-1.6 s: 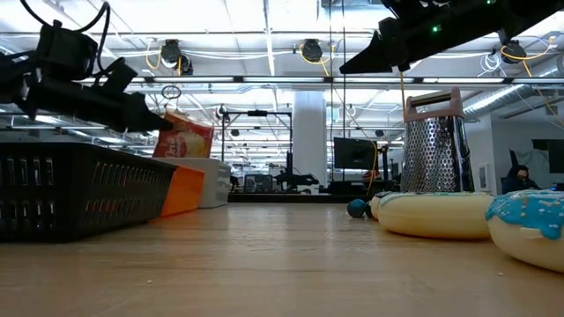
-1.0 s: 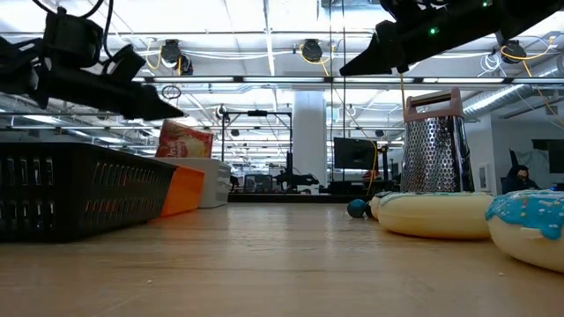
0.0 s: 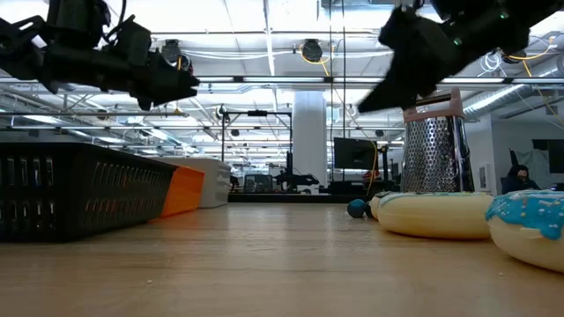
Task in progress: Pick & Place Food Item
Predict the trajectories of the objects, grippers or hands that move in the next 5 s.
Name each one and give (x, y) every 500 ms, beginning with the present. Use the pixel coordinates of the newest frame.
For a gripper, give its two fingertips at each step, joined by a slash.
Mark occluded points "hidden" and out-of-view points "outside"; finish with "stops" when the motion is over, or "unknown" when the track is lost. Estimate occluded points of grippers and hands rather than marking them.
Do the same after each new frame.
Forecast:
blue-capped marker: (358, 209) (358, 209) (358, 209) (344, 208) (325, 207) (322, 207) (329, 207) stops
black-capped white marker: hidden hidden hidden hidden (329, 111) (318, 105) (321, 111) (313, 96) (311, 91) (310, 86) (291, 78)
robot's left gripper: (197, 91)/(200, 81) (196, 114)/(198, 106) (197, 115)/(200, 107) (201, 106)/(205, 90) (249, 97)/(252, 72) (311, 100)/(316, 74) (312, 108)/(319, 86) (311, 107)/(318, 85) (314, 98)/(321, 74) (315, 96)/(321, 75) (312, 86)/(313, 79)
robot's right gripper: (366, 104)/(365, 107) (421, 184)/(418, 181) (419, 203)/(418, 202) (384, 159)/(384, 157) (333, 106)/(333, 104) (329, 106)/(329, 103) (331, 109)/(332, 107) (324, 98)/(324, 97) (322, 96)/(323, 94) (320, 89)/(320, 88) (322, 90)/(324, 89)

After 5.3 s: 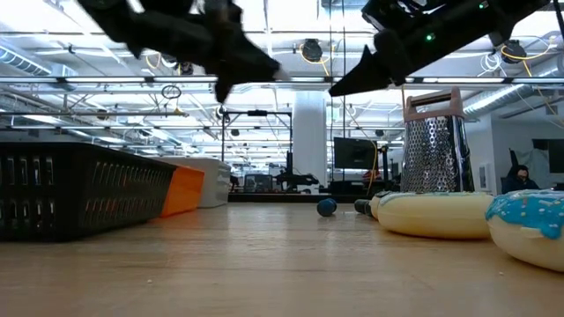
black-capped white marker: (277, 72) (175, 123) (156, 156) hidden hidden hidden hidden hidden hidden hidden hidden
black-capped white marker: hidden hidden hidden hidden hidden hidden (375, 186) (325, 123) (303, 87) (300, 81) (300, 81)
robot's left gripper: (278, 74)/(279, 69) (179, 123)/(179, 119) (159, 157)/(159, 149) (163, 154)/(164, 139) (169, 143)/(168, 129) (171, 139)/(170, 125) (173, 134)/(172, 119) (192, 99)/(194, 76) (262, 102)/(269, 73) (292, 89)/(299, 55) (299, 98)/(307, 65)
robot's right gripper: (337, 88)/(339, 88) (339, 89)/(342, 90) (339, 89)/(342, 89) (383, 145)/(383, 147) (424, 184)/(424, 183) (430, 207)/(429, 204) (399, 189)/(399, 188) (328, 119)/(328, 117) (311, 87)/(311, 85) (316, 95)/(316, 94) (312, 88)/(313, 87)

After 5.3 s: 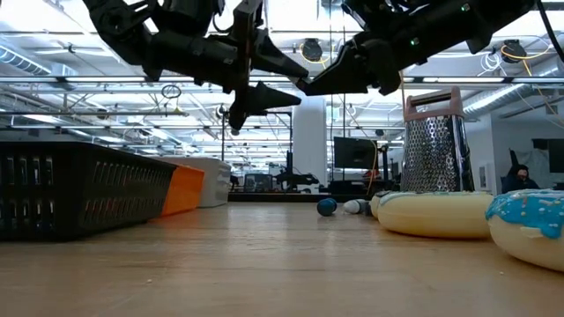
black-capped white marker: (300, 81) (297, 85) (244, 81) (202, 116) (159, 151) (156, 153) hidden hidden hidden hidden hidden
toy donut: (411, 208) (411, 208) (411, 208) (411, 208) (411, 208) (411, 208) (411, 208) (405, 202) (408, 194) (414, 197) hidden
robot's left gripper: (300, 99)/(307, 74) (302, 87)/(303, 80) (246, 80)/(246, 75) (168, 138)/(168, 133) (161, 152)/(162, 146) (161, 153)/(163, 145) (163, 154)/(166, 124) (168, 144)/(169, 116) stops
robot's right gripper: (313, 89)/(313, 87) (314, 91)/(315, 90) (339, 90)/(341, 89) (339, 91)/(341, 90) (339, 91)/(341, 90) (339, 92)/(341, 91) (379, 144)/(377, 143) (375, 195)/(373, 194) (382, 192)/(380, 190) (394, 194)/(390, 194) (398, 203)/(394, 203)

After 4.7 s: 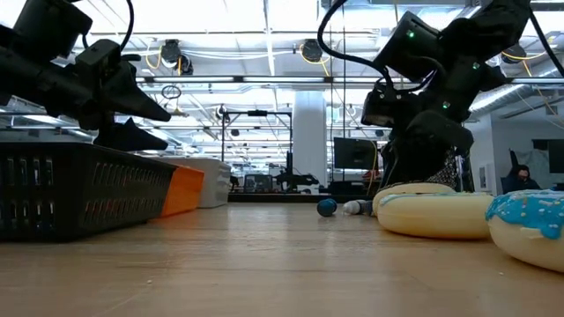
black-capped white marker: hidden hidden hidden (366, 193) (340, 157) (313, 120) (308, 112) (308, 112) (307, 111) (256, 93) (172, 145)
robot's left gripper: (168, 144)/(170, 118) (168, 144)/(170, 118) (168, 144)/(170, 118) (168, 144)/(170, 118) (191, 101)/(191, 71) (267, 91)/(267, 76) (307, 102)/(314, 95) (305, 108)/(311, 100) (308, 104)/(309, 102) (258, 90)/(259, 88) (175, 138)/(175, 136)
robot's right gripper: (395, 200)/(391, 199) (395, 182)/(391, 183) (398, 200)/(391, 196) (389, 205)/(385, 203) (341, 134)/(340, 134) (317, 118)/(317, 118) (316, 110)/(315, 111) (315, 109)/(315, 110) (315, 110)/(315, 110) (321, 117)/(320, 119) (319, 114)/(318, 116)

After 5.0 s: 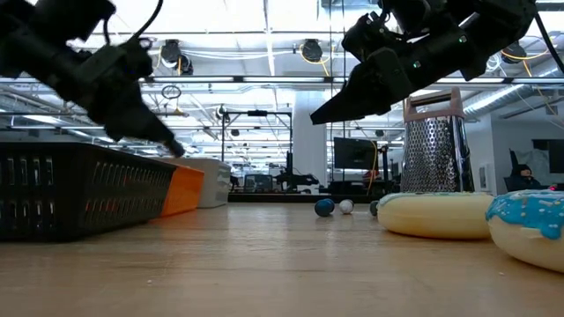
black-capped white marker: (377, 209) (377, 209) (377, 209) (377, 207) (355, 172) (308, 73) (297, 21) (298, 20) (297, 19) (285, 33) (244, 77)
robot's left gripper: (175, 138)/(175, 136) (161, 163)/(163, 155) (160, 166)/(164, 151) (168, 156)/(171, 139) (169, 154)/(172, 137) (207, 85)/(209, 65) (273, 41)/(275, 25) (303, 35)/(309, 16) (306, 31)/(308, 18) (305, 30)/(306, 25) (229, 96)/(228, 94)
robot's right gripper: (319, 114)/(318, 116) (321, 119)/(321, 122) (379, 180)/(374, 180) (384, 210)/(380, 207) (368, 173)/(368, 174) (298, 48)/(298, 50) (299, 7)/(298, 9) outside/(300, 0) (300, 1)/(299, 2) (300, 6)/(298, 11) (300, 26)/(299, 31)

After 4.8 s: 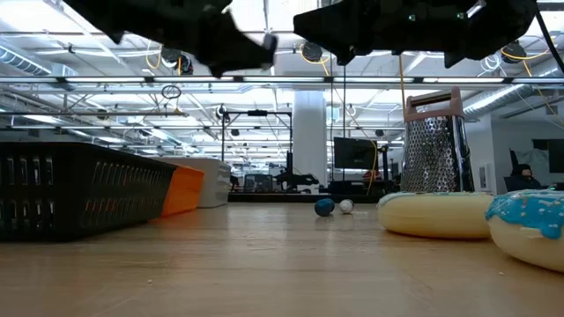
blue-capped marker: (325, 207) (325, 207) (325, 207) (325, 207) (325, 207) (325, 207) (316, 207) (273, 206) (241, 205) (227, 205) (230, 205)
black-capped white marker: (268, 51) (207, 117) (171, 156) hidden hidden hidden hidden hidden hidden hidden hidden
black-capped white marker: (347, 206) (347, 206) (347, 206) (347, 206) (347, 206) (346, 206) (343, 206) (338, 207) (335, 208) (332, 192) (303, 122)
robot's left gripper: (275, 59)/(276, 55) (161, 146)/(161, 146) (167, 183)/(167, 182) (167, 193)/(168, 191) (181, 182)/(182, 174) (196, 166)/(196, 154) (199, 144)/(199, 128) (199, 144)/(200, 130) (204, 141)/(205, 126) (204, 141)/(205, 126) (244, 111)/(250, 89)
robot's right gripper: (300, 22)/(299, 28) (300, 30)/(299, 34) (300, 34)/(299, 38) (300, 38)/(300, 43) (343, 149)/(342, 147) (355, 192)/(349, 189) (358, 205)/(351, 202) (351, 199)/(346, 199) (341, 215)/(337, 213) (340, 196)/(339, 196) (302, 117)/(301, 117)

